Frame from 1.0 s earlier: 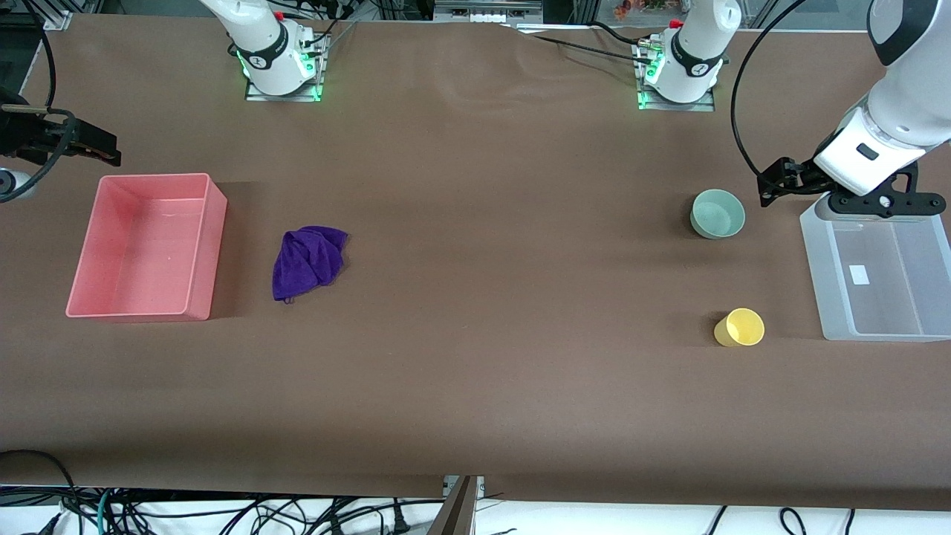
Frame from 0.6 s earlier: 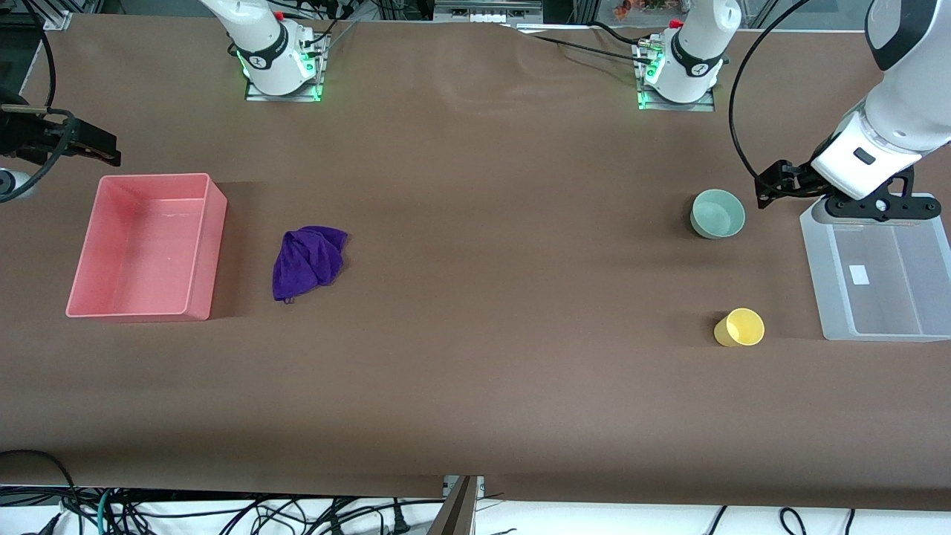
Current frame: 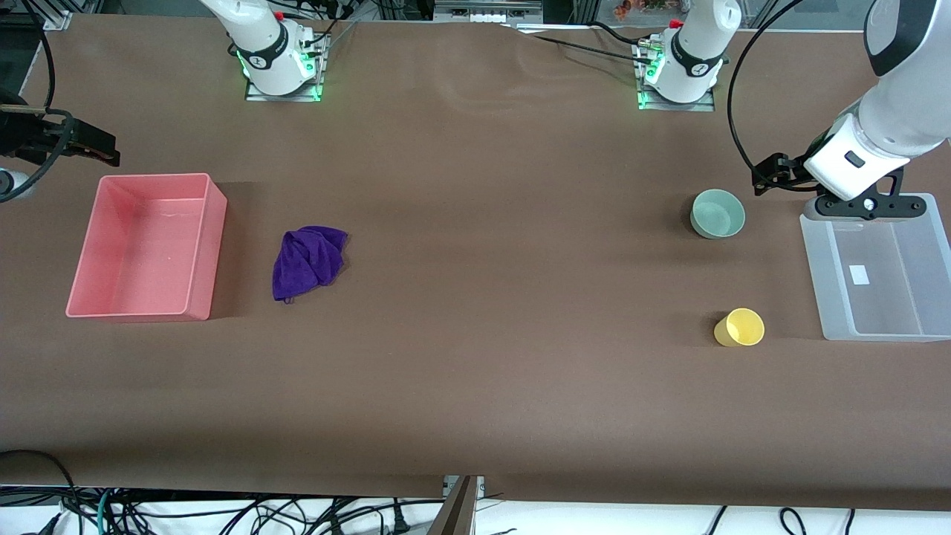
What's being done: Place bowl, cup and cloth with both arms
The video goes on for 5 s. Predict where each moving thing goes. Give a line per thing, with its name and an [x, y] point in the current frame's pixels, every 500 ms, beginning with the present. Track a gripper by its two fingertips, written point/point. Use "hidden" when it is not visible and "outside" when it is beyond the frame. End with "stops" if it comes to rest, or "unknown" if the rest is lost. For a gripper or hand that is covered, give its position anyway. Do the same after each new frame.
green bowl: [718, 214] [718, 214] [718, 214] [718, 214] [727, 215] [765, 217] [880, 221] [879, 265] [876, 272] hidden hidden
purple cloth: [308, 262] [308, 262] [308, 262] [308, 262] [308, 261] [309, 260] [305, 257] [255, 247] [152, 225] [124, 222] [145, 229]
robot's left gripper: [759, 189]/[816, 190] [778, 190]/[830, 201] [750, 208]/[789, 226] [732, 222]/[759, 242] [737, 232]/[741, 236] [787, 228]/[788, 229] [904, 238]/[905, 239] [902, 278]/[904, 280] [921, 274]/outside [832, 291]/[877, 315] [745, 318]/[776, 331]
robot's right gripper: [47, 158]/[114, 159] [82, 178]/[143, 177] [172, 229]/[220, 225] [249, 247]/[289, 244] [281, 247]/[318, 242] [296, 251]/[320, 247] [302, 249]/[307, 249] [248, 239]/[255, 239] [101, 209]/[109, 207] [128, 213]/[134, 211] [119, 225]/[141, 220]

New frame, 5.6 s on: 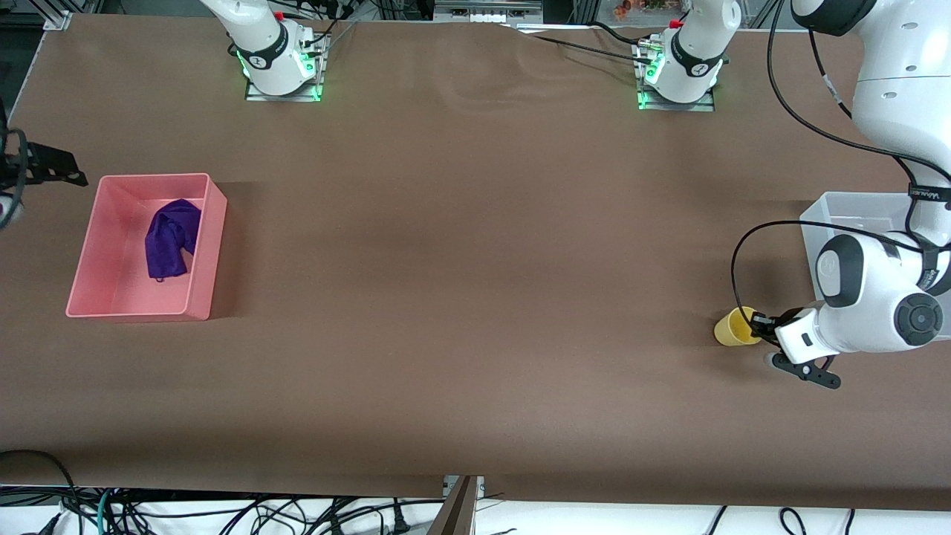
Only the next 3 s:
yellow cup: [739, 327] [822, 279] [896, 245] [886, 255] [880, 262] stops
robot's left gripper: [755, 331]/[756, 331] [847, 286]/[848, 286] [917, 253]/[919, 254] [898, 259]/[913, 269] [900, 257]/[944, 286] [825, 227]/[879, 250] [780, 200]/[841, 213]
robot's right gripper: [21, 203]/[81, 181] outside/[49, 190] [19, 166]/[83, 164] stops

